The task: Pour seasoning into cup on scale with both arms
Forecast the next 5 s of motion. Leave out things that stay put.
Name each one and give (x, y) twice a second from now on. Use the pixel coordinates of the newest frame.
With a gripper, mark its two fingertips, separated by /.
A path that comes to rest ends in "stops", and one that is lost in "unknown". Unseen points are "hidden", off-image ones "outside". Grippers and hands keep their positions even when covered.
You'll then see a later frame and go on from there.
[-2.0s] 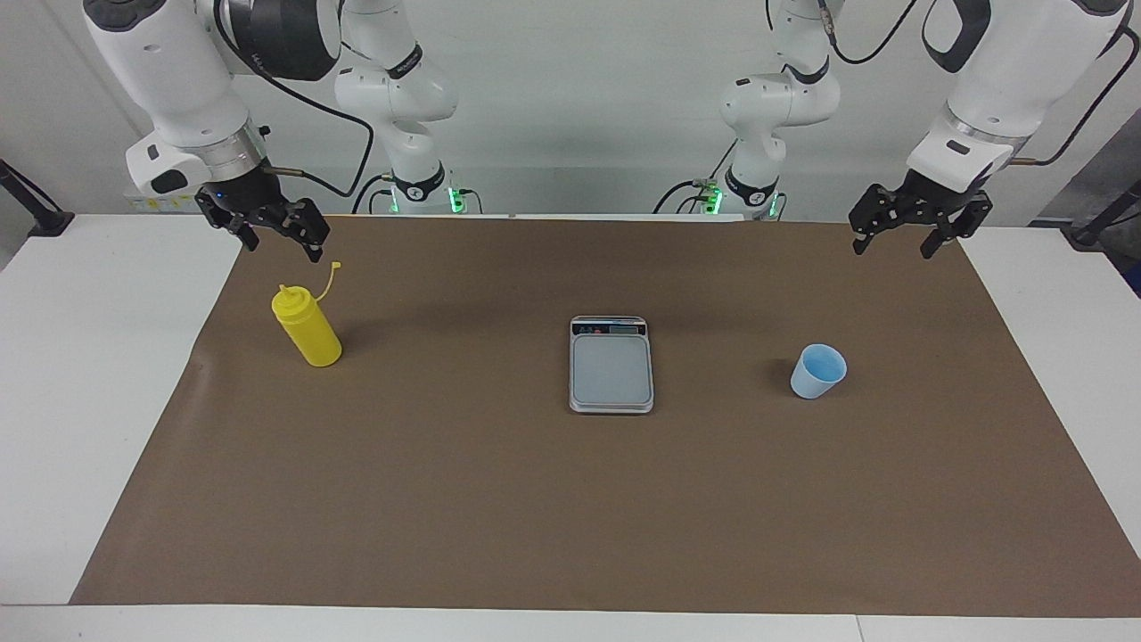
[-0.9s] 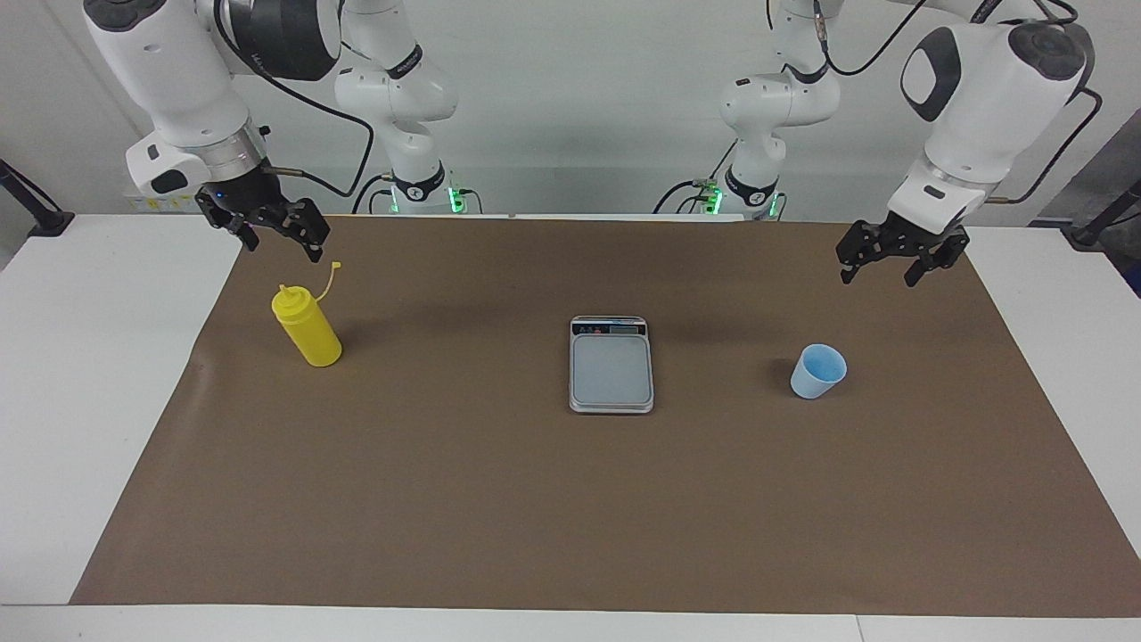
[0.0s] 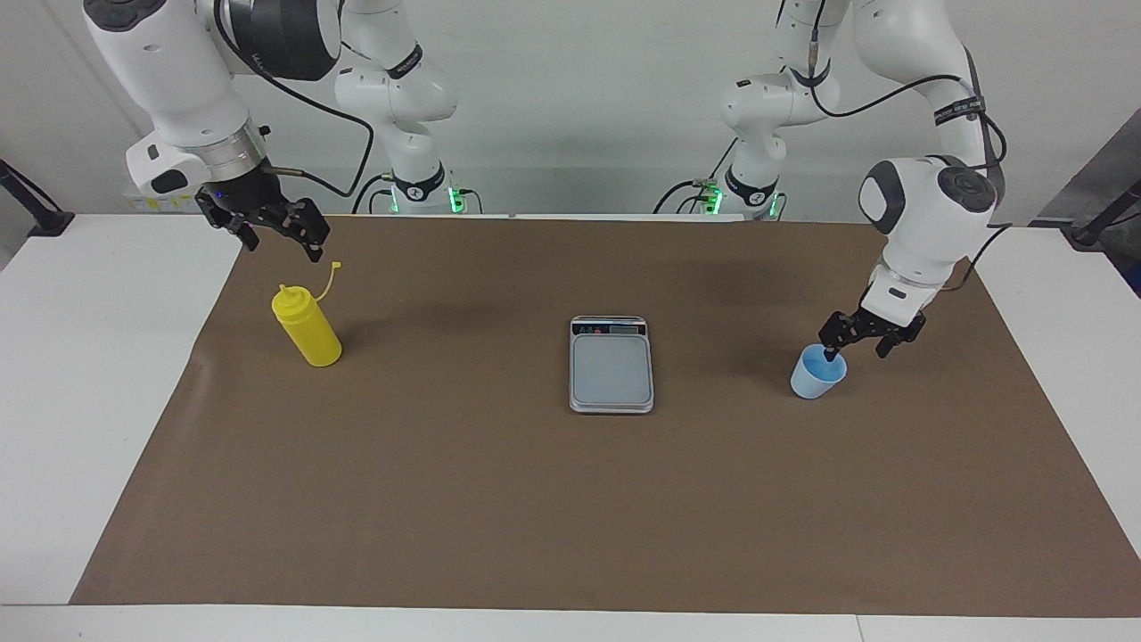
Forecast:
blue plastic cup: (818, 371) (818, 371) (818, 371) (822, 364) (747, 353) (648, 345) (610, 355) stops
robot's left gripper: (836, 354)/(885, 349) (824, 366)/(870, 358) (834, 369)/(848, 367) (852, 366)/(854, 366) (771, 354)/(773, 354) (664, 346)/(666, 346) (630, 358)/(631, 358) (631, 364)/(633, 363) (625, 366)/(639, 364) (637, 370)/(687, 360) (729, 348)/(784, 341)

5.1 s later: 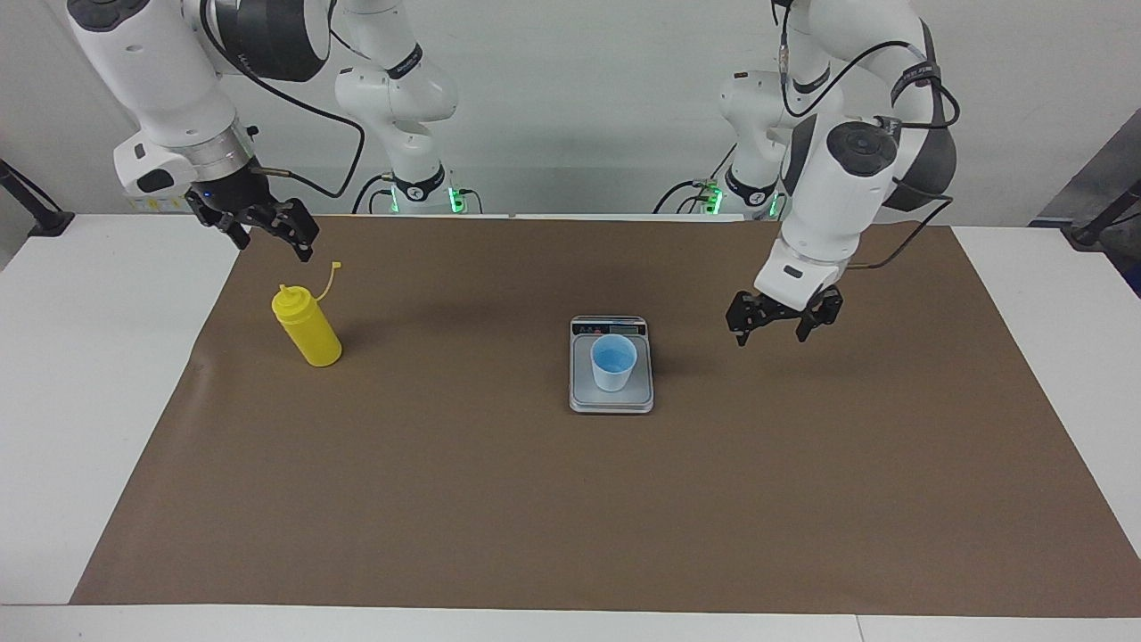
yellow squeeze bottle: (307, 326) (307, 326) (307, 326) (307, 326) (307, 326) (308, 327) (308, 335) (358, 340) (410, 372) (471, 390) (510, 411)
robot's left gripper: (746, 342)/(802, 336) (823, 304)/(883, 303) (846, 261)/(911, 261) (852, 256)/(917, 256) (866, 248)/(931, 249) stops
robot's right gripper: (245, 244)/(303, 256) (249, 259)/(289, 284) (238, 306)/(261, 339) (252, 332)/(268, 366) (281, 335)/(295, 369) (302, 309)/(315, 342) (314, 324)/(318, 348) (366, 332)/(367, 356) (413, 372)/(408, 397) (478, 385)/(474, 408) (511, 407)/(517, 425)

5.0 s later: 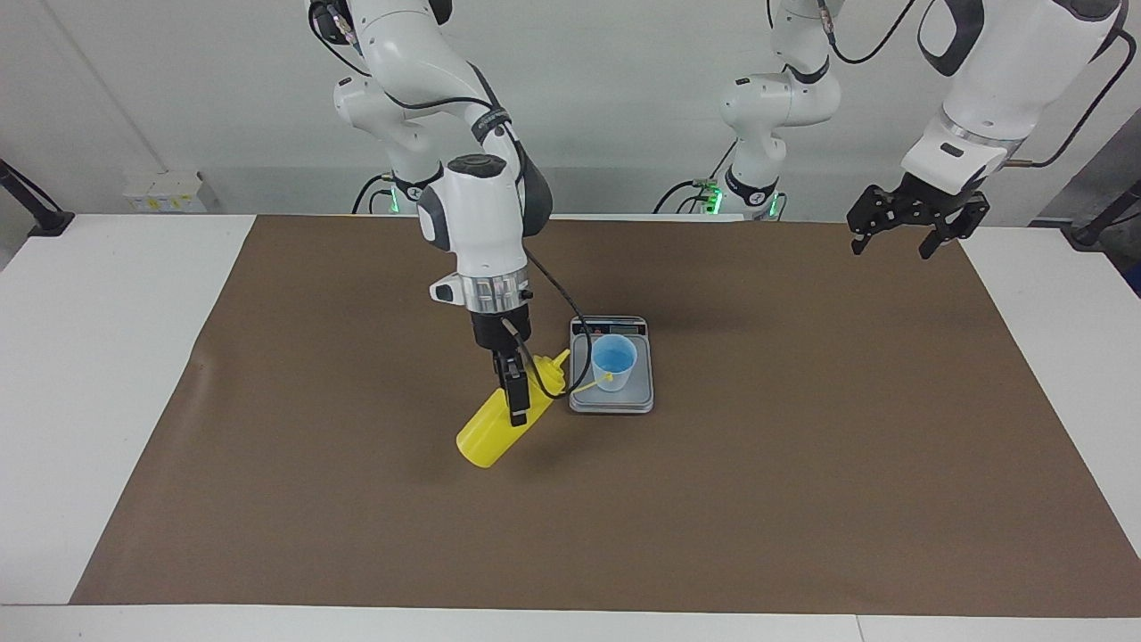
yellow squeeze bottle: (512, 412) (530, 420) (542, 426) (568, 417) (582, 410) (582, 410) (579, 409) (567, 405) (535, 414) (508, 417) (474, 405)
robot's right gripper: (512, 407)/(519, 425) (528, 416)/(544, 428) (536, 423)/(558, 431) (566, 416)/(593, 419) (574, 413)/(602, 414) (574, 414)/(602, 414) (571, 412)/(598, 413) (566, 403)/(583, 410) (533, 414)/(536, 426) (519, 417)/(506, 435) (485, 401)/(477, 424)

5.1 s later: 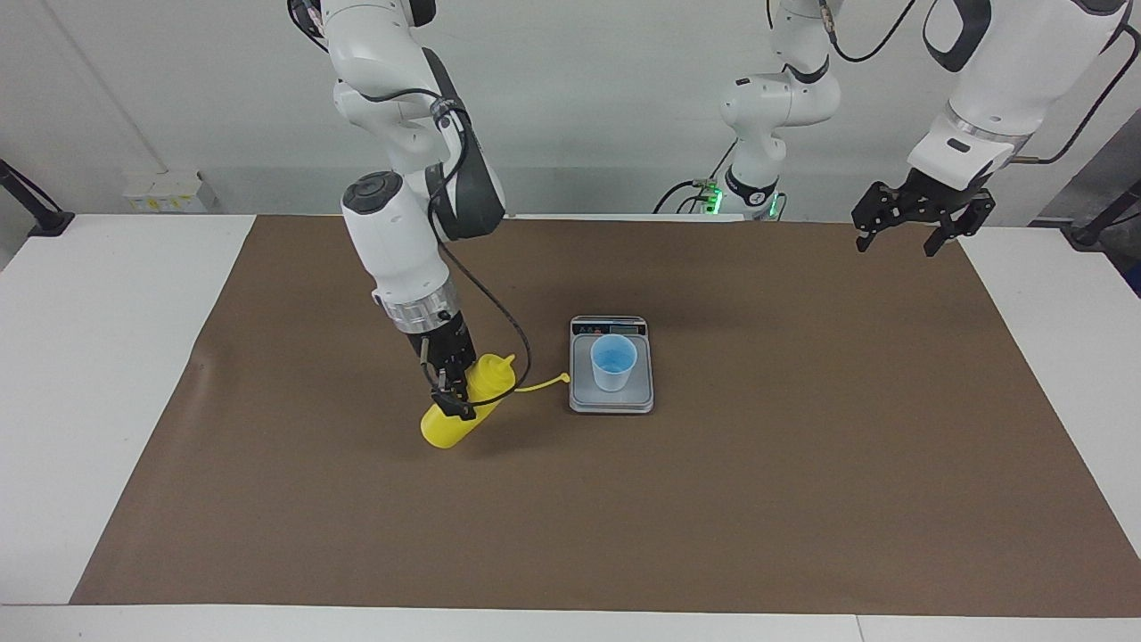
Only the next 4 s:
yellow squeeze bottle: (467, 401) (415, 372) (343, 338) (316, 331) (309, 337) stops
robot's right gripper: (474, 396)/(470, 419) (417, 366)/(423, 389) (344, 328)/(351, 348) (321, 321)/(326, 342) (289, 317)/(296, 353) (240, 310)/(269, 329) (250, 292)/(299, 303) (285, 259)/(344, 264) (299, 259)/(359, 262)

